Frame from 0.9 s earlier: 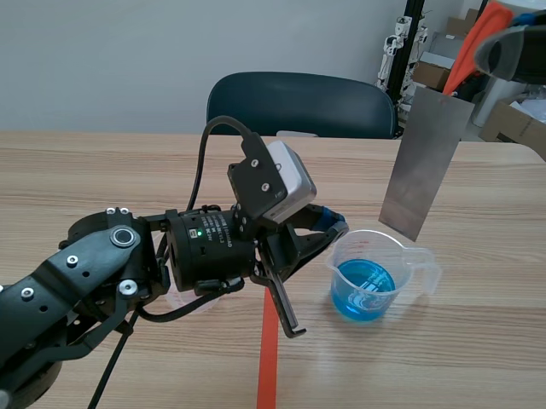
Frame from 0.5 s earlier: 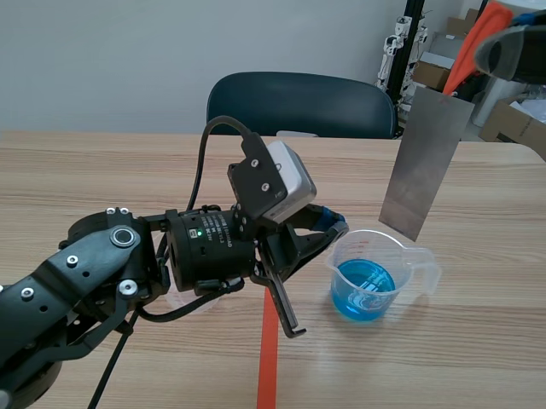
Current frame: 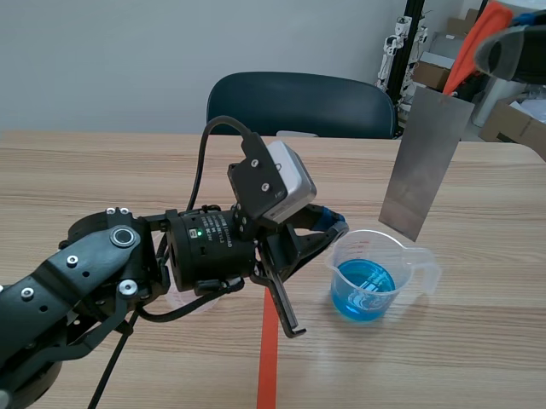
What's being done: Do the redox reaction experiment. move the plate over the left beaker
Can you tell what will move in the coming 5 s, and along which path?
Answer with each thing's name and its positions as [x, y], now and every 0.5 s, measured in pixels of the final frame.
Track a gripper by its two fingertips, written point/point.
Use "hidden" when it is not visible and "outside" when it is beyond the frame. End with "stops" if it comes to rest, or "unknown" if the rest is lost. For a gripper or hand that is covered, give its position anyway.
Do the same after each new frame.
metal plate with orange tab: [430, 143] [430, 146] [430, 146] [415, 148] [393, 131] [357, 123] [319, 114] [278, 109] [231, 111] [195, 123] [173, 135]
robot's left gripper: [340, 222]/[340, 222] [340, 222]/[340, 222] [331, 227]/[331, 227] [279, 216]/[298, 254] [174, 234]/[205, 298] [102, 287]/[126, 358] outside outside outside outside outside
robot's right gripper: [496, 48]/[496, 47] [496, 51]/[496, 50] [495, 51]/[495, 50] [484, 54]/[484, 53] [460, 22]/[460, 22] [416, 18]/[416, 17] [365, 12]/[365, 11] [304, 31]/[305, 30] [259, 6]/[259, 5] [211, 33]/[212, 33] [182, 40]/[183, 40]

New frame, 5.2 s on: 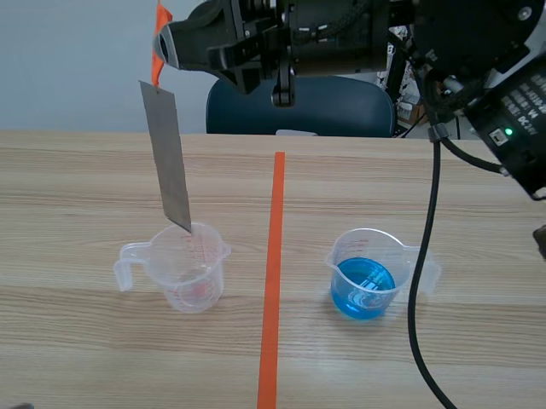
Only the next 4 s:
metal plate with orange tab: [165, 139] [156, 146] [157, 154] stops
robot's right gripper: [174, 47]/[175, 46] [156, 55]/[158, 55] [159, 64]/[160, 64] stops

